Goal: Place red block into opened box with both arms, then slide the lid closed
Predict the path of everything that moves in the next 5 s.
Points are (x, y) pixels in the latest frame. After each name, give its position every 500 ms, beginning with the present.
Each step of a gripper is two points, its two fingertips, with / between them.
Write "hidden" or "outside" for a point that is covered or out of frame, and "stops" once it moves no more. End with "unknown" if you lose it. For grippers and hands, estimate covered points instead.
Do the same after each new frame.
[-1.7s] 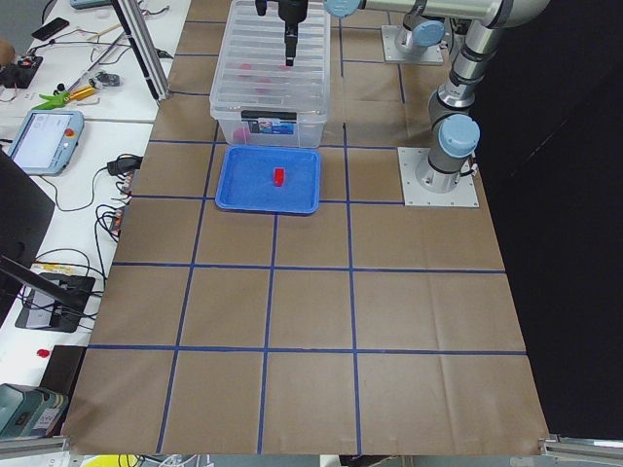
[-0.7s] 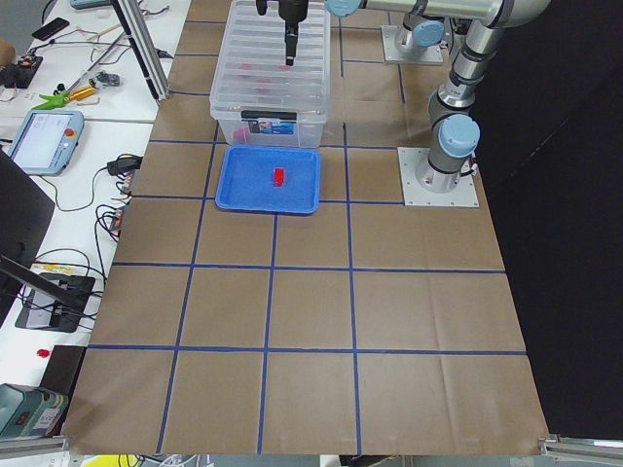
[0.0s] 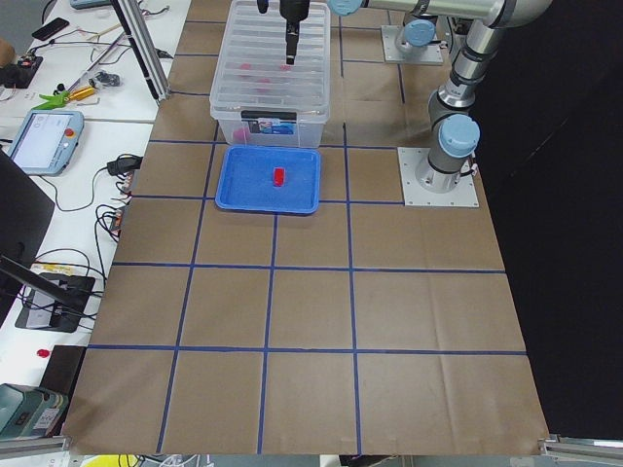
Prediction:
clear ribbed box lid: (273, 54) (273, 53) (273, 52) (274, 50) (274, 46) (274, 42) (276, 34) (277, 25) (277, 18) stops
robot's left gripper: (290, 64)/(291, 45) (290, 64)/(292, 45) (290, 64)/(292, 46) (288, 64)/(293, 46) (282, 68)/(296, 52) (273, 80)/(297, 70) (263, 103)/(292, 100) (257, 132)/(285, 132) (260, 156)/(286, 154) (264, 170)/(288, 169) (269, 176)/(287, 175)
robot's right gripper: outside outside (297, 5)/outside (297, 10)/outside (294, 10)/outside (294, 4)/outside outside outside outside outside outside

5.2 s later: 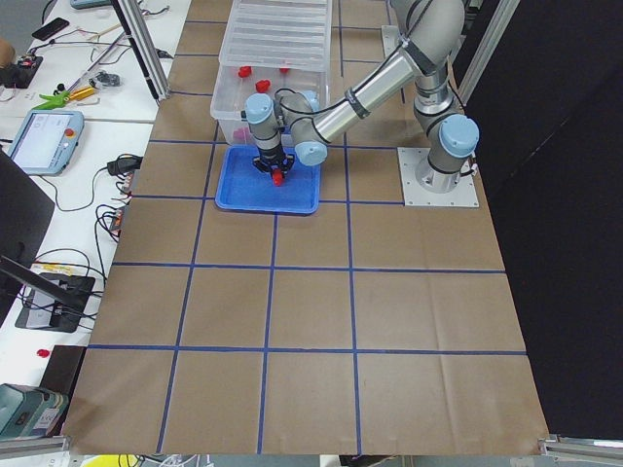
red block: (277, 177) (279, 148) (281, 119) (282, 98) hidden hidden hidden hidden hidden hidden hidden
robot's left gripper: (273, 176)/(284, 176) (275, 163)/(284, 162) (277, 126)/(287, 125) (279, 98)/(289, 97) (277, 108)/(286, 107) (274, 122)/(283, 121) (268, 120)/(288, 119) (274, 92)/(299, 87) (288, 67)/(312, 57) (295, 63)/(308, 47) (294, 61)/(296, 43)

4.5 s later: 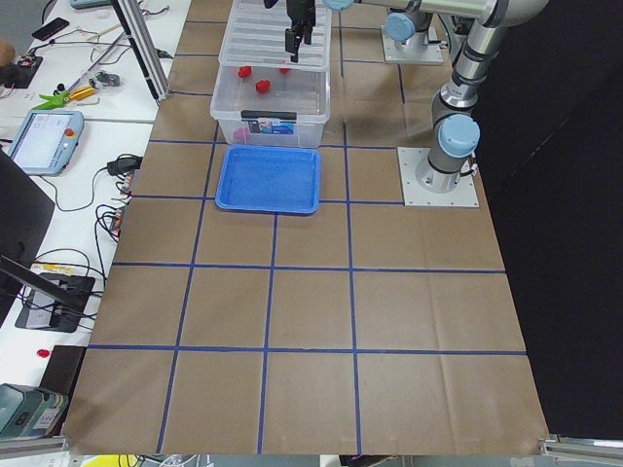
clear ribbed box lid: (277, 18) (277, 24) (276, 29) (275, 35) (275, 44) (274, 49) stops
robot's left gripper: (295, 63)/(307, 46) (294, 61)/(295, 43) stops
robot's right gripper: outside outside outside outside (299, 4)/outside (298, 8)/outside (298, 10)/outside (296, 7)/outside outside outside outside

